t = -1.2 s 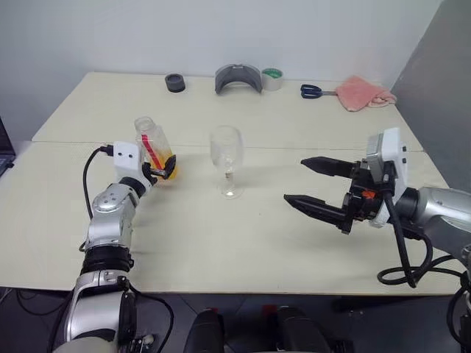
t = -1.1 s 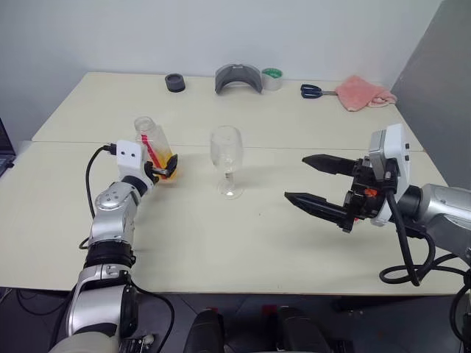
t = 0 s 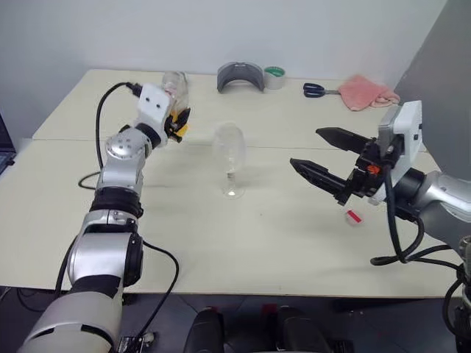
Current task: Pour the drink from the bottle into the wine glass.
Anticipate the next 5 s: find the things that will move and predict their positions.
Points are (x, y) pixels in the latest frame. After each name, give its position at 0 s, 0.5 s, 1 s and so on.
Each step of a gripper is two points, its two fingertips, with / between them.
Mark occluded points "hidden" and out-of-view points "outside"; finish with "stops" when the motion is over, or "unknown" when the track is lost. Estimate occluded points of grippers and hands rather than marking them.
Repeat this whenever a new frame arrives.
clear plastic juice bottle: (173, 107) (194, 90) (198, 99) (198, 100) (196, 100) (196, 100) (195, 99) (194, 97) (191, 92) (192, 92) (194, 96)
left gripper: (159, 105)/(190, 108) (188, 76)/(213, 97) (208, 85)/(205, 112) (211, 86)/(201, 113) (210, 85)/(197, 112) (210, 84)/(196, 111) (209, 84)/(194, 111) (209, 81)/(192, 108) (207, 76)/(189, 103) (208, 75)/(190, 102) (208, 76)/(196, 105)
right gripper: (290, 160)/(316, 131) (271, 153)/(300, 126) (269, 149)/(297, 124) (266, 146)/(295, 121) (264, 144)/(294, 120) (265, 144)/(294, 120) (265, 144)/(295, 120) (265, 146)/(295, 123) (265, 147)/(295, 124) (264, 148)/(293, 125) (261, 150)/(290, 127)

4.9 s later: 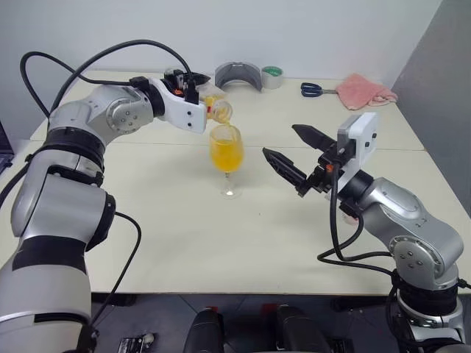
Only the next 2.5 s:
clear plastic juice bottle: (195, 97) (188, 90) (155, 122) (146, 150) (152, 158) (150, 158)
left gripper: (210, 78)/(196, 107) (196, 70)/(196, 100) (140, 124)/(172, 121) (130, 149)/(161, 144) (137, 155)/(168, 153) (122, 188)/(169, 186)
right gripper: (263, 149)/(292, 126) (256, 154)/(283, 131) (274, 199)/(292, 167) (276, 216)/(293, 179) (269, 204)/(291, 167) (280, 219)/(304, 192)

